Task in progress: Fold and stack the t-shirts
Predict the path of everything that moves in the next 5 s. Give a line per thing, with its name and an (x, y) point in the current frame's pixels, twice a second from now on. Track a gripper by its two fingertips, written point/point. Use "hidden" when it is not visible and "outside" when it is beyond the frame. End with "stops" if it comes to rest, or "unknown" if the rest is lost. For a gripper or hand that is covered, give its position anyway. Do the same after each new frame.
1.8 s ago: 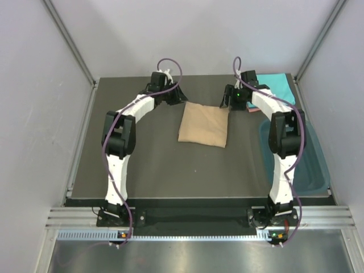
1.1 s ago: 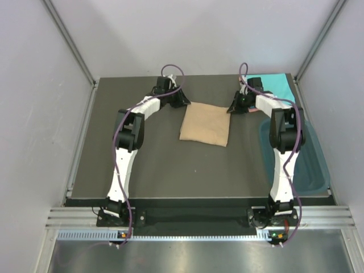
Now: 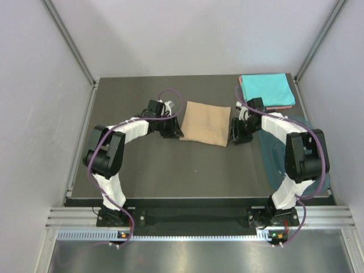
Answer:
tan t-shirt: (205, 123) (205, 123) (205, 123) (204, 124) (202, 131) (200, 136) stops
robot's left gripper: (178, 137)/(183, 136) (178, 138)/(183, 137) (181, 138)/(181, 138) (177, 136)/(177, 136) (175, 145)/(175, 145) (168, 159)/(173, 158) (179, 135)/(184, 134) (179, 139)/(183, 138) (177, 136)/(181, 135) stops
robot's right gripper: (228, 143)/(234, 143) (224, 144)/(229, 144) (223, 145)/(225, 145) (226, 145)/(226, 145) (226, 151)/(226, 151) (225, 158)/(234, 158) (216, 124)/(228, 125) (215, 123)/(227, 124) (212, 121)/(223, 120) (217, 122)/(224, 123) (216, 123)/(222, 124)

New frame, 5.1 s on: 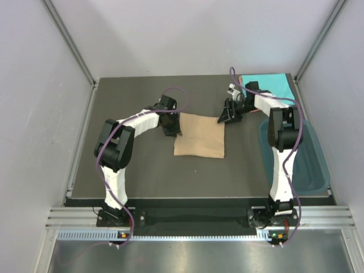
tan t-shirt: (200, 136) (200, 136) (201, 135) (203, 134) (211, 129) (220, 122) (233, 111) (244, 100) (257, 92) (266, 87) (270, 87)
robot's left gripper: (176, 136)/(181, 135) (167, 113)/(173, 112) (150, 147)/(156, 147) (145, 144)/(151, 145) stops
robot's right gripper: (217, 123)/(222, 124) (220, 126)/(221, 126) (222, 125)/(222, 125) (224, 124)/(225, 124) (231, 114)/(232, 114) (238, 108)/(239, 107) (250, 92)/(251, 92) (259, 82)/(259, 82) (267, 73)/(268, 73) (284, 68)/(285, 68) (285, 66)/(286, 66)

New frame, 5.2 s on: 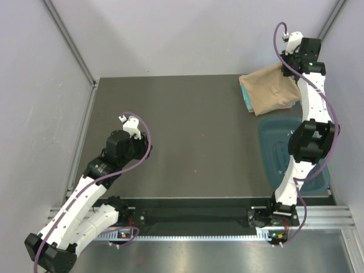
tan t-shirt: (270, 89) (266, 90) (261, 90) (260, 91) (261, 89) (265, 88) (268, 87) (268, 88) stops
robot's right gripper: (283, 70)/(284, 69) (278, 69)/(279, 68) (273, 70)/(274, 69) (269, 72)/(270, 72) (274, 68)/(275, 68) (278, 68)/(279, 68) (285, 67)/(286, 67) (281, 69)/(291, 73) (277, 76)/(290, 81) (261, 80)/(262, 80) (253, 99)/(253, 99)

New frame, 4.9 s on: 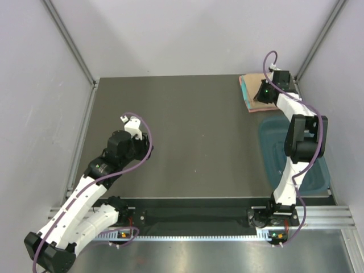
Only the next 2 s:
robot's left gripper: (146, 146)/(153, 147) (148, 142)/(155, 143) (157, 115)/(168, 116) (150, 123)/(164, 125) (150, 126)/(165, 129)
robot's right gripper: (254, 99)/(254, 99) (247, 91)/(257, 94) (238, 113)/(257, 113) (251, 123)/(271, 127) (251, 127)/(270, 131)

